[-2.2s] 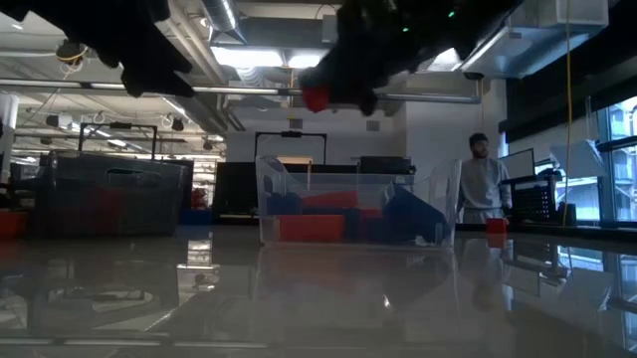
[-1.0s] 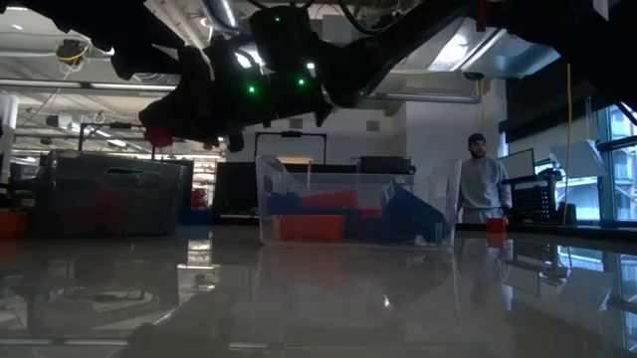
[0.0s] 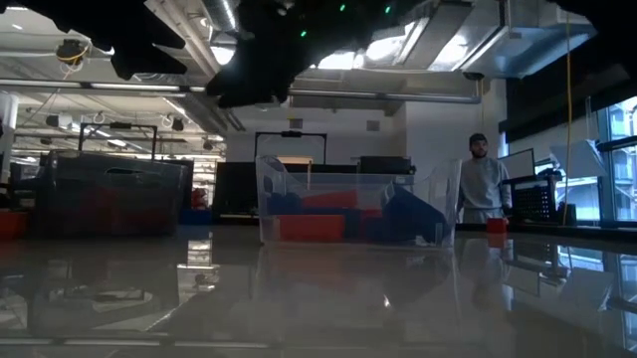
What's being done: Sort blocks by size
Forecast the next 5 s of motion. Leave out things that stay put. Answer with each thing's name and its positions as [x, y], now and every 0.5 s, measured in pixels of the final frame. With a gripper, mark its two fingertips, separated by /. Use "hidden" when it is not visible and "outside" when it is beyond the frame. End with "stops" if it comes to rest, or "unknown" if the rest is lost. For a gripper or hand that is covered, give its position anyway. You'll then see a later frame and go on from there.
green block: hidden hidden hidden hidden hidden hidden hidden hidden [613, 242] [599, 243] [598, 240]
robot's left gripper: [186, 70]/[184, 47] [186, 70]/[183, 48] [187, 73]/[185, 52] [190, 67]/[188, 46] [190, 67]/[188, 46] [190, 68]/[187, 48] [190, 67]/[187, 47] [193, 72]/[191, 53] [199, 68]/[197, 47] stops
robot's right gripper: [213, 91]/[223, 103] [263, 65]/[264, 83] [433, 77]/[426, 98] [553, 107]/[540, 130] outside outside outside outside [589, 201]/[565, 195] outside/[584, 203] outside/[586, 244]

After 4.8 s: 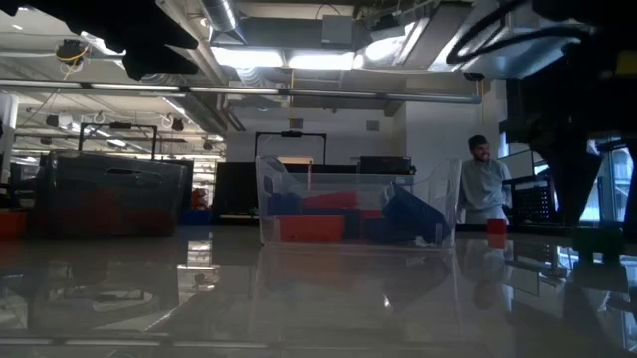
green block: [599, 243] [597, 236] [595, 229] [457, 167] [318, 104] [219, 82] [149, 104] hidden hidden hidden hidden
robot's left gripper: [198, 69]/[197, 47] [198, 69]/[197, 47] [198, 69]/[197, 47] [198, 69]/[197, 47] [201, 24]/outside [195, 7]/outside [195, 9]/outside [195, 12]/outside [195, 16]/outside [194, 19]/outside [194, 21]/outside
robot's right gripper: [632, 237]/[572, 225] outside/[589, 250] [615, 246]/[585, 238] [432, 75]/[426, 87] [294, 81]/[300, 90] [202, 76]/[211, 87] [130, 88]/[141, 100] [124, 108]/[147, 124] [171, 88]/[191, 101] [259, 79]/[268, 92] [443, 69]/[438, 86]

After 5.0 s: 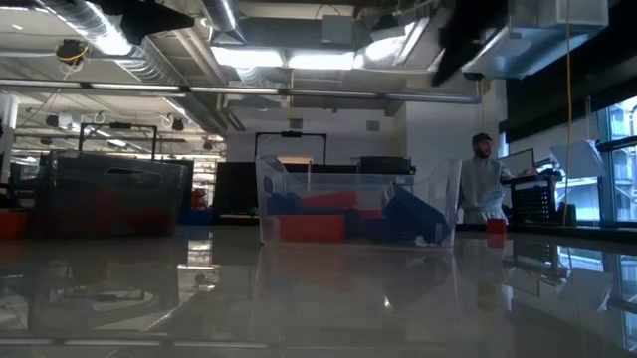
robot's right gripper: [443, 69]/[438, 86] outside outside outside outside outside outside outside outside outside outside

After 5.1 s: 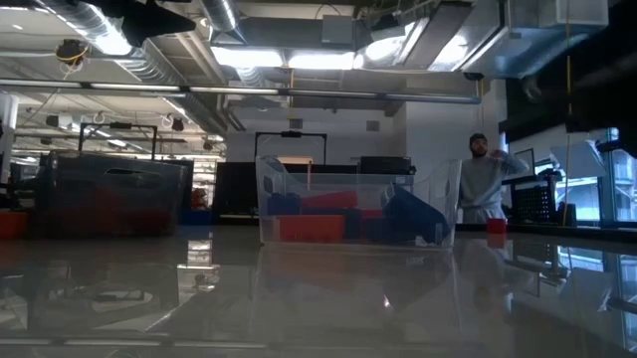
large blue block: hidden [498, 107] [343, 64] [229, 73] [170, 83] [137, 102] hidden hidden hidden hidden hidden
robot's left gripper: [195, 25]/outside [195, 25]/outside [196, 26]/outside [200, 28]/[197, 3] [200, 28]/[197, 3] [200, 28]/[197, 4] [197, 37]/[194, 14] stops
robot's right gripper: outside [513, 96]/[499, 99] [314, 59]/[316, 64] [223, 70]/[230, 78] [156, 88]/[167, 98] [126, 99]/[146, 113] [165, 80]/[184, 94] [330, 60]/[331, 74] [508, 39]/[494, 47] outside outside

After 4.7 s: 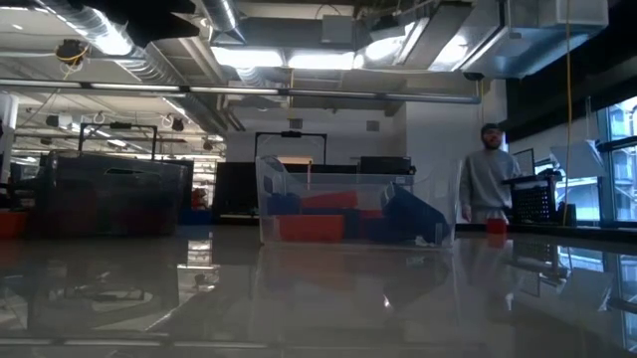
small blue block: hidden hidden hidden hidden hidden hidden hidden [577, 118] [431, 96] [368, 142] [362, 199]
robot's right gripper: outside outside outside outside outside outside outside [568, 122]/[548, 124] [408, 99]/[404, 98] [350, 144]/[354, 142] [348, 169]/[355, 169]

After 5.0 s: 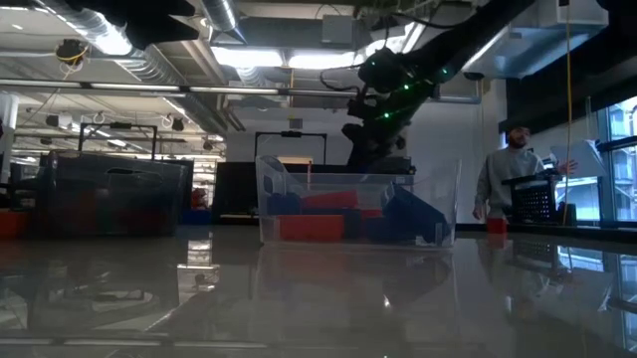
dark blue block: hidden hidden hidden hidden hidden hidden hidden hidden hidden [501, 143] [432, 131]
robot's left gripper: [199, 35]/[195, 15] [205, 41]/[203, 20] [236, 55]/[237, 35] [246, 65]/[249, 46] [246, 66]/[249, 47] [246, 65]/[249, 46] [247, 64]/[249, 46] [247, 65]/[249, 47] [247, 63]/[250, 44] [237, 50]/[239, 29] [226, 62]/[226, 45]
robot's right gripper: [348, 169]/[355, 169] [346, 170]/[359, 168] [408, 100]/[412, 108] [551, 53]/[537, 80] outside outside outside outside outside [624, 169]/[614, 181] [396, 123]/[399, 128]

